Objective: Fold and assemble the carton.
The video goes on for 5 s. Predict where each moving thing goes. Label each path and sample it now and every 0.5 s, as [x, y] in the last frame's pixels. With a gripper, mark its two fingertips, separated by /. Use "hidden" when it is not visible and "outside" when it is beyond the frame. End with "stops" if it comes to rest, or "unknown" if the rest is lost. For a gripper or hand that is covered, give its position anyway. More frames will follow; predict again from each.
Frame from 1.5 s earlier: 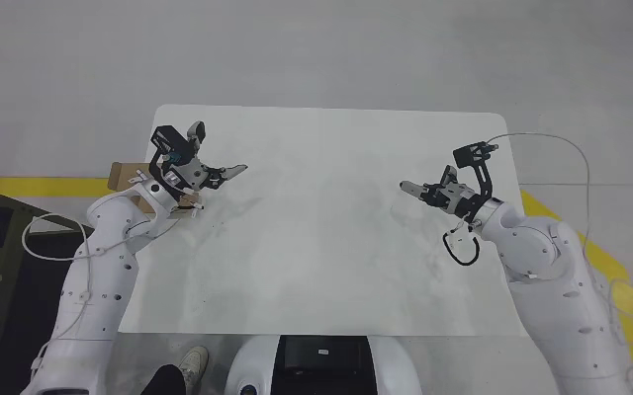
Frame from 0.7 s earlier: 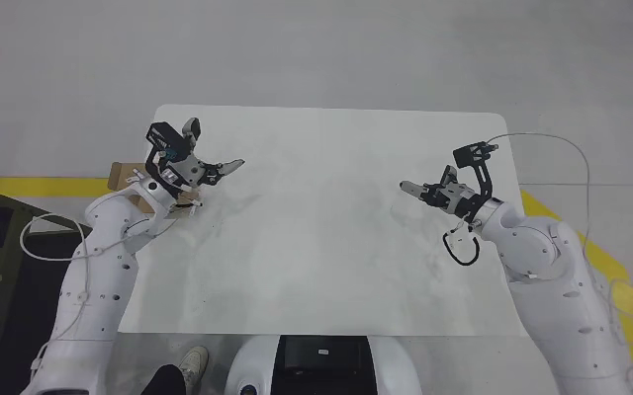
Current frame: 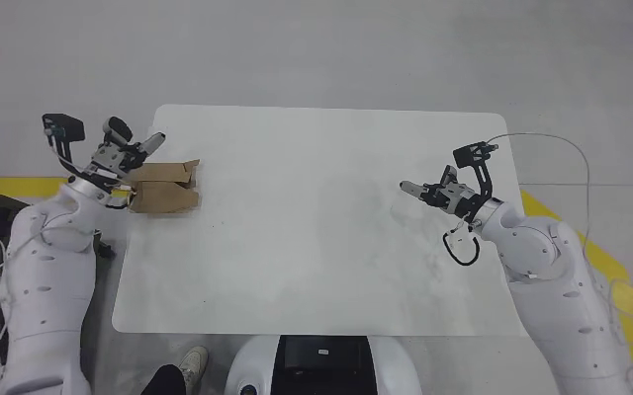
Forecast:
brown cardboard carton: [158, 187] [158, 187] [158, 187] [158, 187] [158, 187] [158, 187] [158, 187] [160, 185] [164, 167] [189, 130] [230, 105]
robot's left gripper: [121, 122]/[164, 137] [104, 128]/[143, 136] [104, 128]/[143, 136] [74, 142]/[93, 132] [64, 170]/[67, 144] [90, 190]/[102, 161] [112, 195]/[121, 165] [120, 174]/[121, 170] [118, 143]/[118, 142] [144, 98]/[144, 98] [187, 59]/[187, 58]

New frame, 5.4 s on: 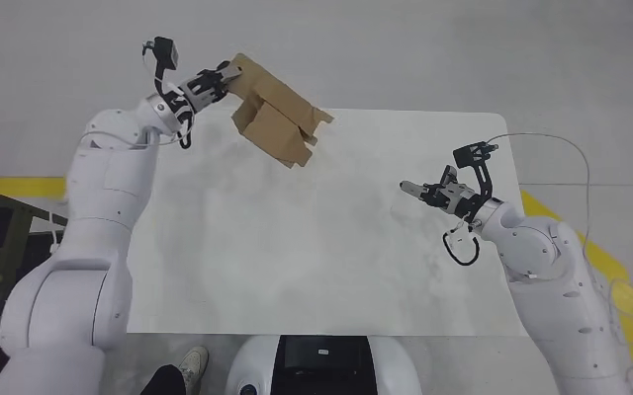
brown cardboard carton: [276, 113] [310, 145] [330, 165] [330, 165] [328, 168] [322, 182] [325, 195] [329, 216] [335, 231] [335, 235] [347, 213]
robot's left gripper: [241, 69]/[241, 68] [289, 95]/[289, 95] [306, 113]/[306, 113] [306, 113]/[306, 113] [305, 115]/[305, 115] [302, 130]/[302, 130] [312, 145]/[312, 144] [320, 160]/[321, 160] [332, 176]/[332, 175] stops
robot's right gripper: [400, 186]/[438, 173] [400, 186]/[438, 173] [400, 186]/[438, 173] [400, 186]/[438, 173] [394, 191]/[428, 177] [385, 190]/[387, 188] [377, 189]/[371, 198] [370, 198]/[367, 207] [357, 209]/[351, 218] [341, 220]/[340, 223] [340, 222]/[340, 223]

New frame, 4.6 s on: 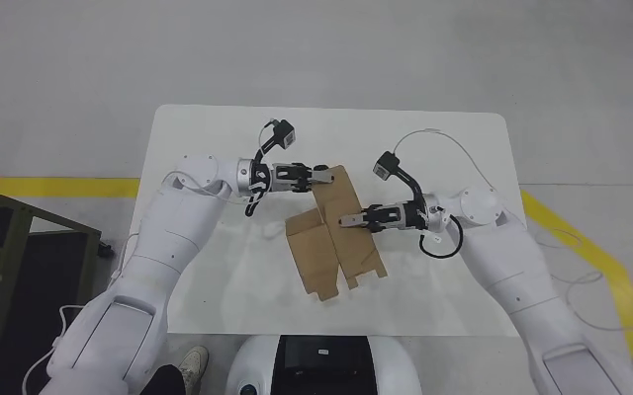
brown cardboard carton: [334, 235] [351, 208] [367, 181] [379, 158] [376, 155] [373, 152] [370, 153] [368, 155] [361, 153] [353, 162] [341, 188]
robot's left gripper: [334, 178]/[334, 178] [331, 175]/[332, 166] [308, 160]/[315, 138] [312, 165]/[321, 143] [313, 165]/[323, 140] [317, 165]/[324, 135] [324, 166]/[329, 136] [331, 154]/[333, 147] [330, 148]/[330, 147] [312, 146]/[312, 146] [304, 173]/[304, 173]
robot's right gripper: [340, 222]/[339, 223] [340, 222]/[340, 222] [369, 168]/[369, 168] [392, 154]/[392, 154] [393, 154]/[393, 154] [387, 152]/[387, 153] [383, 154]/[382, 154] [379, 157]/[379, 157] [382, 153]/[379, 158] [403, 156]/[378, 178] [406, 189]/[384, 202]

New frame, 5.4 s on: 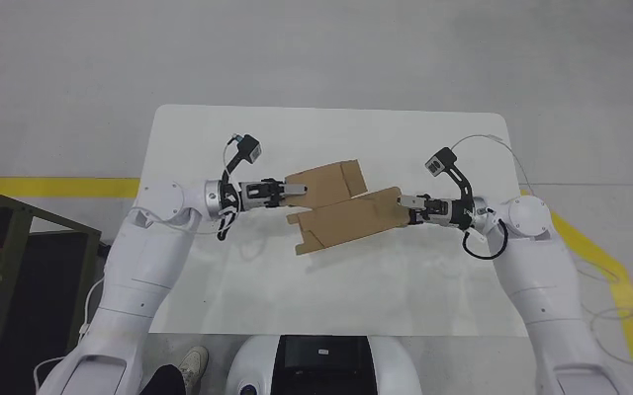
brown cardboard carton: [342, 208] [345, 206] [350, 215] [347, 216] [345, 216] [345, 215] [345, 215] [344, 216] [341, 219] stops
robot's left gripper: [307, 190]/[307, 189] [309, 189]/[309, 189] [314, 196]/[315, 196] [316, 199]/[316, 199] [313, 198]/[313, 198] [313, 197]/[313, 196] [300, 200]/[302, 183] [300, 200]/[299, 180] [302, 202]/[300, 182] [303, 204]/[305, 184] [309, 201]/[312, 193]
robot's right gripper: [401, 200]/[386, 213] [394, 205]/[382, 216] [394, 207]/[378, 217] [384, 216]/[372, 224] [370, 222]/[367, 225] [369, 224]/[369, 224] [371, 224]/[371, 224] [370, 224]/[370, 224] [364, 226]/[364, 226] stops

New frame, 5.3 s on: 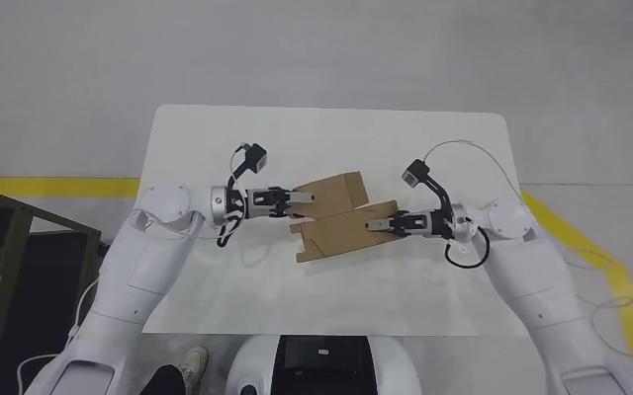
robot's left gripper: [309, 204]/[314, 197] [313, 202]/[313, 202] [313, 200]/[313, 200] [317, 209]/[317, 209] [320, 212]/[320, 212] [320, 213]/[320, 213] [320, 214]/[320, 214] [320, 214]/[321, 214] [321, 215]/[321, 215] [314, 215]/[319, 208] [310, 216]/[304, 205]
robot's right gripper: [366, 226]/[365, 226] [367, 225]/[366, 225] [394, 194]/[392, 202] [387, 201]/[367, 205] [369, 206]/[349, 215] [369, 199]/[342, 213] [358, 199]/[344, 206] [344, 206]/[338, 210] [337, 211]/[337, 211] stops

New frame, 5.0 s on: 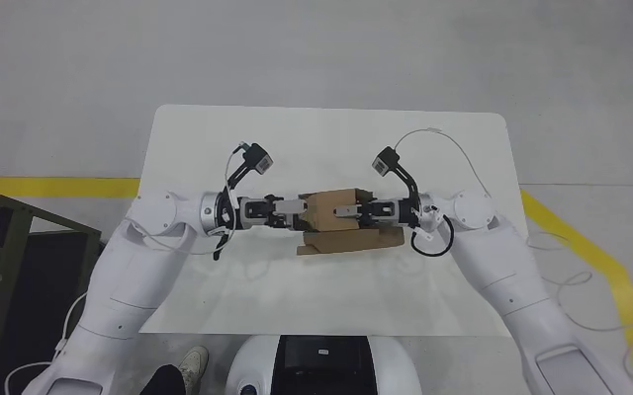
brown cardboard carton: [344, 221] [344, 219] [344, 218] [342, 218] [333, 229] [329, 235] [335, 224] [342, 209] [345, 200] [345, 195] [342, 196]
robot's left gripper: [310, 216]/[304, 205] [319, 215]/[310, 203] [321, 212]/[311, 202] [309, 204]/[303, 192] [305, 197]/[301, 185] [307, 199]/[302, 187] [303, 193]/[295, 183] [311, 208]/[302, 198] [314, 214]/[303, 204] [323, 226]/[317, 217] [324, 225]/[319, 214]
robot's right gripper: [334, 212]/[334, 212] [329, 214]/[329, 214] [330, 213]/[330, 213] [336, 208]/[336, 208] [326, 226]/[326, 226] [320, 231]/[320, 231] [330, 212]/[330, 212] [334, 202]/[334, 202] [341, 186]/[341, 186] [339, 185]/[339, 185] [334, 189]/[334, 189]

